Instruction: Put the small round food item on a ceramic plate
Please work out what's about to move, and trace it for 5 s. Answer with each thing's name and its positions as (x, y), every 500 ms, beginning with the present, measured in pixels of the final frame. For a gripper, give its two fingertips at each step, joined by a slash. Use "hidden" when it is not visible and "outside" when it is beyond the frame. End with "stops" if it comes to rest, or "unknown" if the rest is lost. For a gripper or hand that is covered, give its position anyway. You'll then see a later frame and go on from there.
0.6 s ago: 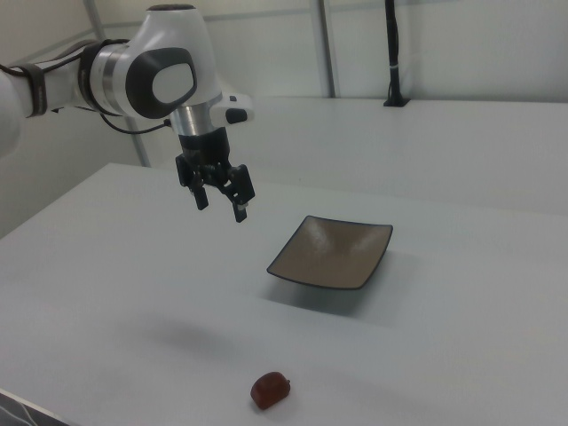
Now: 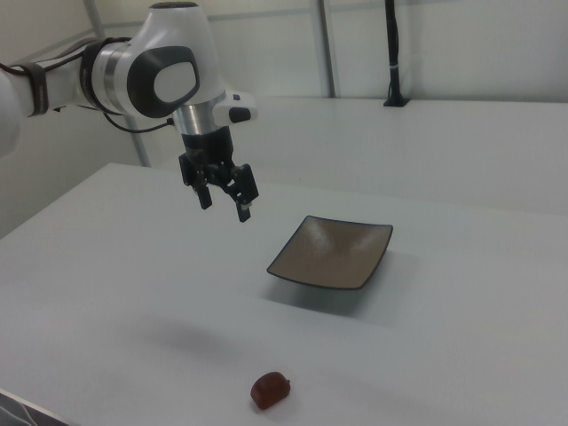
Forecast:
small reddish-brown food item: (270, 391) (270, 391) (270, 391) (270, 391) (271, 389) (289, 344) (307, 300) (324, 262) (338, 251) (341, 257) (343, 259)
gripper: (245, 219)/(210, 208) (258, 255)/(223, 247) (279, 311)/(245, 296) (290, 370)/(252, 350) (293, 395)/(262, 377) (283, 389)/(276, 385) (307, 312)/(303, 310) (331, 259)/(327, 257) (342, 249)/(339, 247) (344, 255)/(329, 242) (350, 253)/(326, 232)

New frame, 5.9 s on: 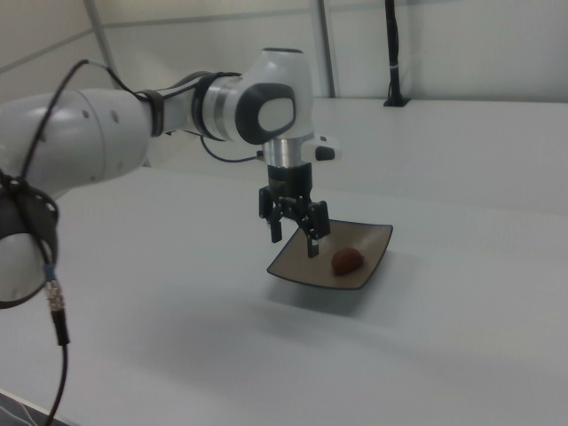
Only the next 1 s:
gripper: (313, 256)/(280, 243) (288, 258)/(253, 249) (253, 244)/(218, 231)

